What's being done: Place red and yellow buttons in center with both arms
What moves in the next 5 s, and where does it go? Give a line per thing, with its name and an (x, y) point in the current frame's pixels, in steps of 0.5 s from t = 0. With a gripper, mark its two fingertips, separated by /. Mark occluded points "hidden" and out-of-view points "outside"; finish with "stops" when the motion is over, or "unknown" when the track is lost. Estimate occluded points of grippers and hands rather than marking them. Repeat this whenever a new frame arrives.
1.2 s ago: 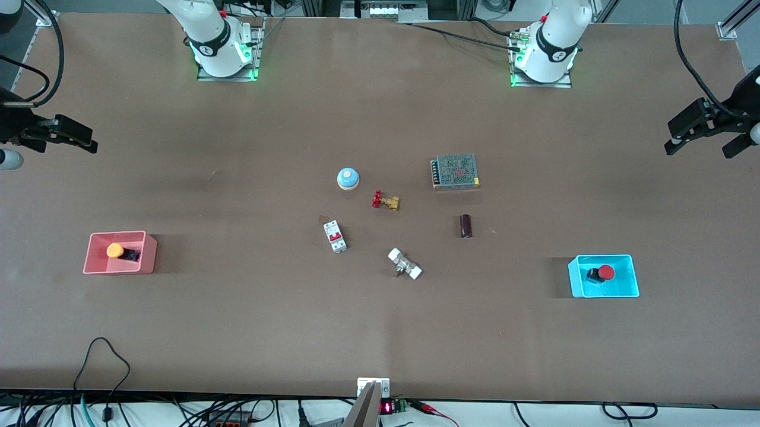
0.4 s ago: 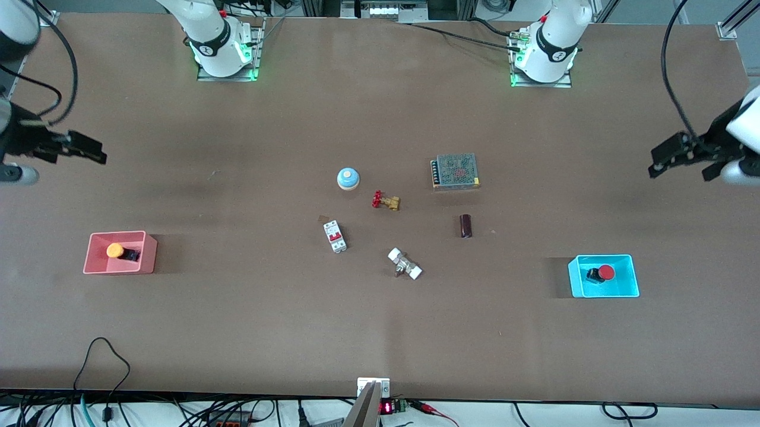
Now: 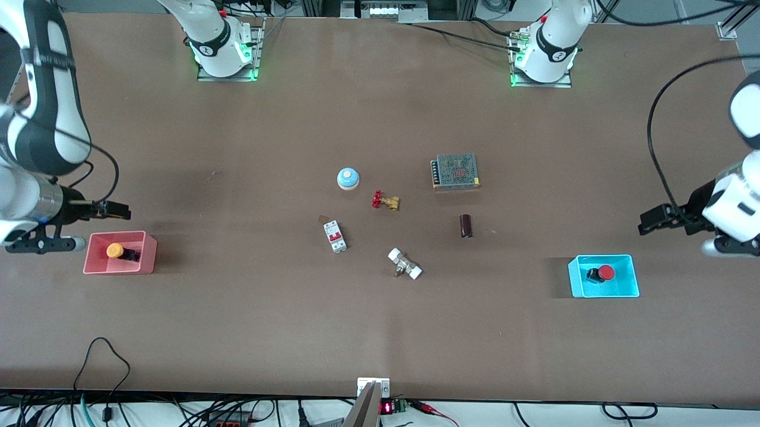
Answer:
yellow push button: (122, 251) (122, 251) (122, 251) (122, 251) (122, 251) (122, 251) (122, 251) (120, 252) (116, 245) (152, 236) (206, 239)
red push button: (601, 274) (601, 274) (601, 274) (601, 274) (601, 274) (602, 274) (607, 276) (543, 266) (505, 260) (493, 257) (495, 256)
robot's left gripper: (641, 231)/(684, 231) (609, 264)/(645, 264) (592, 273)/(624, 272) (587, 275)/(620, 275) (592, 275)/(610, 275) (598, 279)/(610, 279) (599, 279)/(612, 279) (537, 270)/(549, 269) (494, 263)/(506, 261) (485, 261)/(501, 258) (489, 269)/(521, 264)
robot's right gripper: (88, 214)/(126, 213) (88, 239)/(123, 236) (97, 250)/(131, 248) (98, 249)/(132, 247) (103, 250)/(136, 247) (107, 251)/(138, 248) (115, 251)/(134, 249) (116, 252)/(130, 249) (94, 247)/(110, 244) (152, 231)/(168, 228) (204, 235)/(218, 233)

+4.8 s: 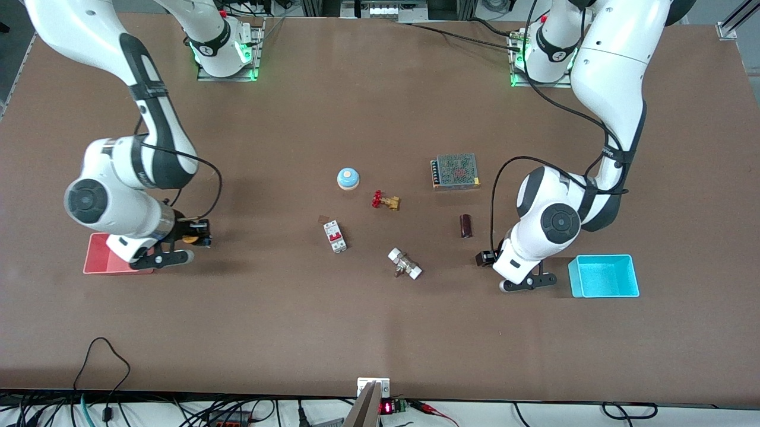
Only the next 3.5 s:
yellow push button: (195, 238) (218, 240) (231, 240) stops
robot's left gripper: (482, 263)/(509, 259) (510, 268)/(545, 263) (575, 250)/(615, 248) (634, 212)/(682, 216) (651, 184)/(702, 190) (648, 175)/(699, 181) (660, 168)/(713, 173) (666, 163)/(719, 168)
robot's right gripper: (189, 236)/(204, 234) (212, 237)/(225, 235) (223, 237)/(237, 235) (207, 246)/(240, 240) (139, 226)/(178, 222) (73, 190)/(118, 189) (33, 175)/(82, 178) (33, 158)/(80, 160)

